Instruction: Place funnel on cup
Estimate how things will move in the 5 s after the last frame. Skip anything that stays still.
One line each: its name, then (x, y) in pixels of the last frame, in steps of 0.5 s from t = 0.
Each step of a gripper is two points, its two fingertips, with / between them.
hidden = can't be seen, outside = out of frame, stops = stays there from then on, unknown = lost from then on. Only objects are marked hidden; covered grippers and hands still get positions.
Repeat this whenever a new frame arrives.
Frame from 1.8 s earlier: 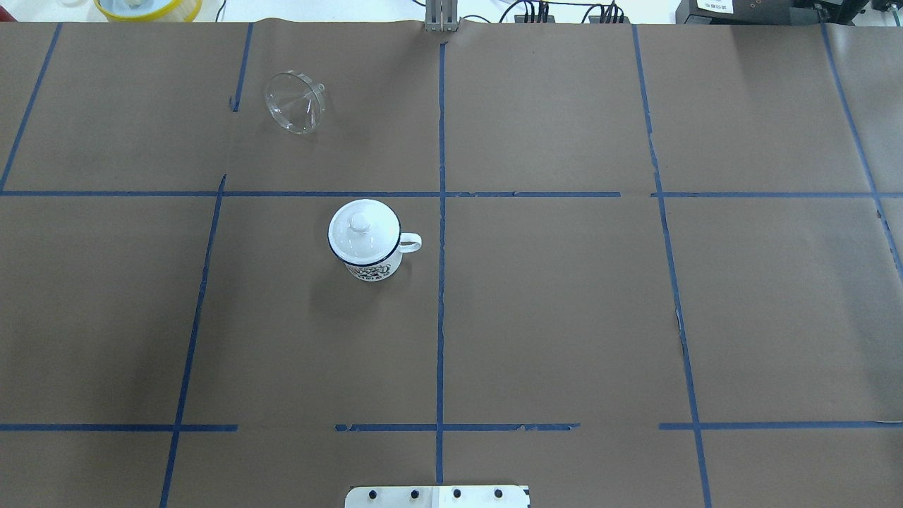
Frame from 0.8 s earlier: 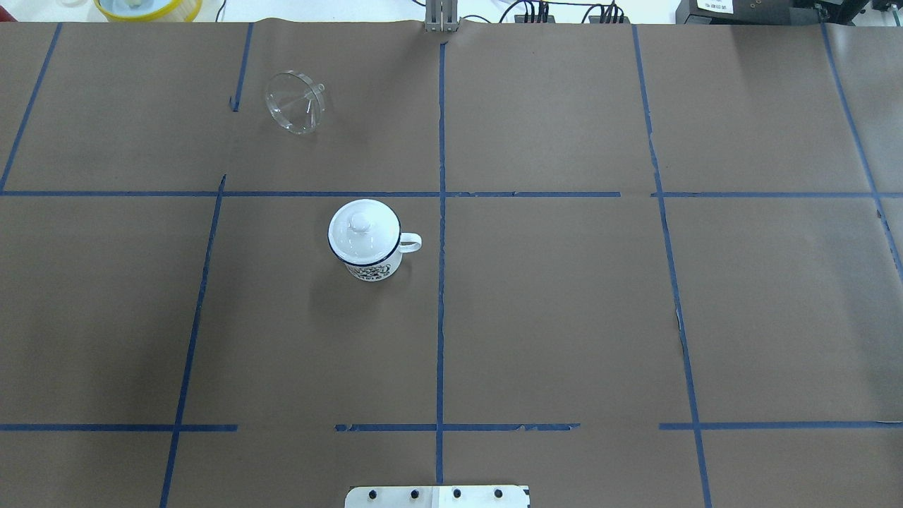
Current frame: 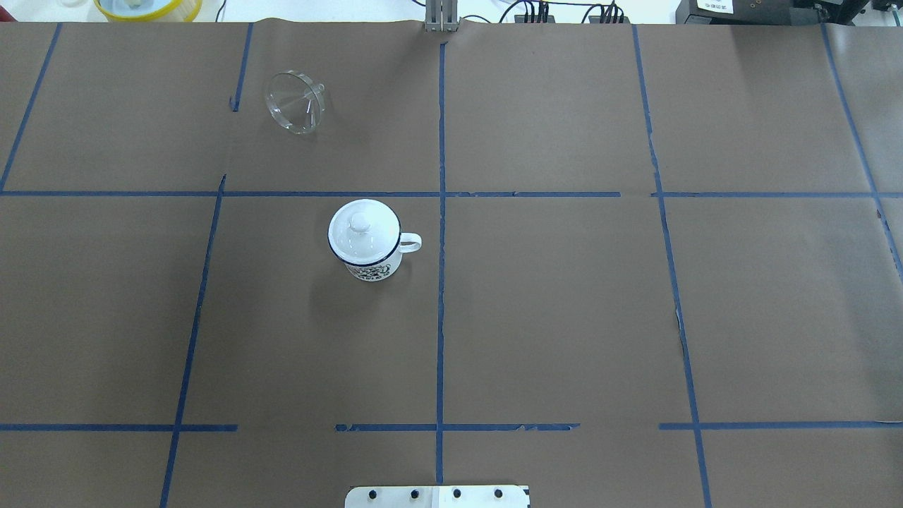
white lid with knob: (364, 230) (364, 230) (364, 230) (364, 230) (364, 230) (364, 230) (364, 230) (353, 228) (332, 224) (312, 221) (299, 241)
robot's left gripper: outside (38, 77)/(86, 89) (232, 132)/(290, 125) (307, 182)/(368, 170) (321, 205)/(380, 194) (333, 220)/(389, 210) (337, 228)/(390, 218) (343, 229)/(385, 221) (354, 225)/(376, 222) (324, 207)/(347, 203) (270, 232)/(295, 231)

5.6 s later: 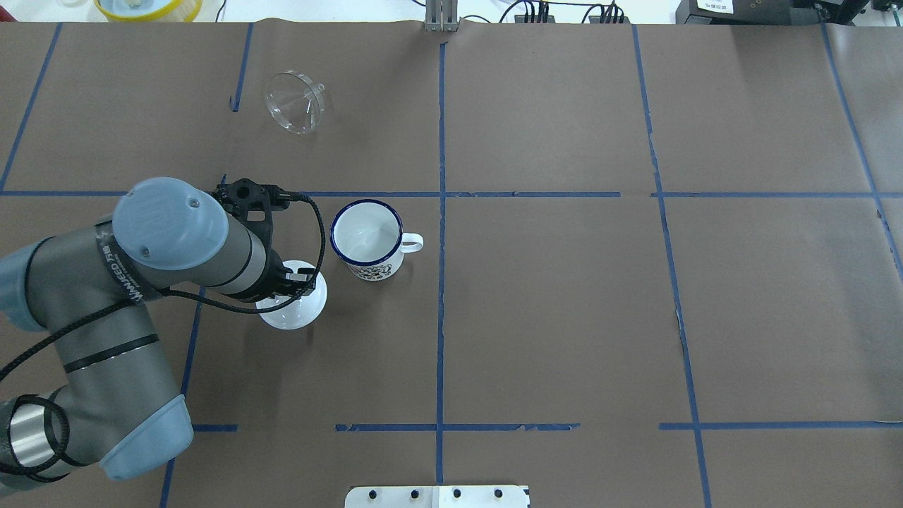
robot's left gripper: (275, 290)/(297, 290) (282, 302)/(303, 303) (282, 304)/(303, 305) (281, 304)/(302, 305) (265, 274)/(317, 274) (244, 166)/(298, 142) (277, 142)/(310, 100) (281, 115)/(299, 76) (281, 101)/(293, 71) (288, 87)/(296, 66) (292, 81)/(298, 65)

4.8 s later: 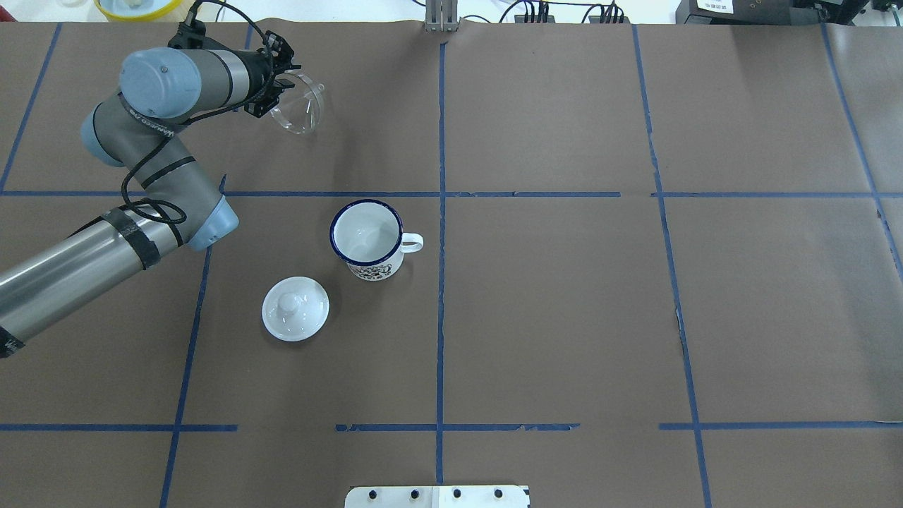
clear glass funnel: (296, 102) (301, 85) (306, 69) (311, 61) (315, 90) hidden hidden hidden (363, 234) (360, 231) (356, 228)
robot's left gripper: (291, 83)/(297, 65) (296, 73)/(297, 71) (305, 45)/(306, 44) (321, 23)/(323, 21) (332, 45)/(334, 44) (370, 140)/(372, 140) (392, 190)/(394, 189) (384, 210)/(385, 209) (392, 223)/(393, 222) (395, 217)/(396, 217) (385, 211)/(387, 210)

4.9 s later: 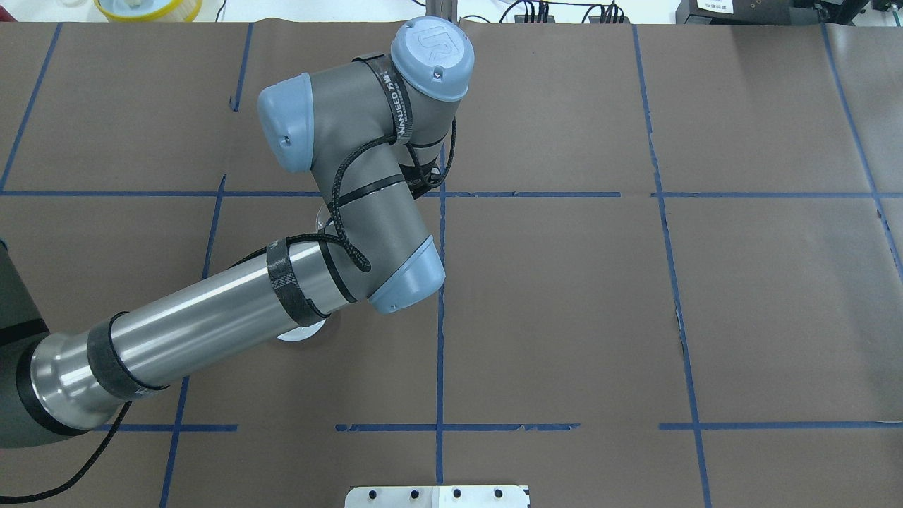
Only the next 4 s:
robot's left gripper: (387, 210)/(389, 210) (379, 214)/(381, 214) (357, 212)/(396, 206) (274, 138)/(341, 137) (31, 49)/(98, 70) outside outside outside outside

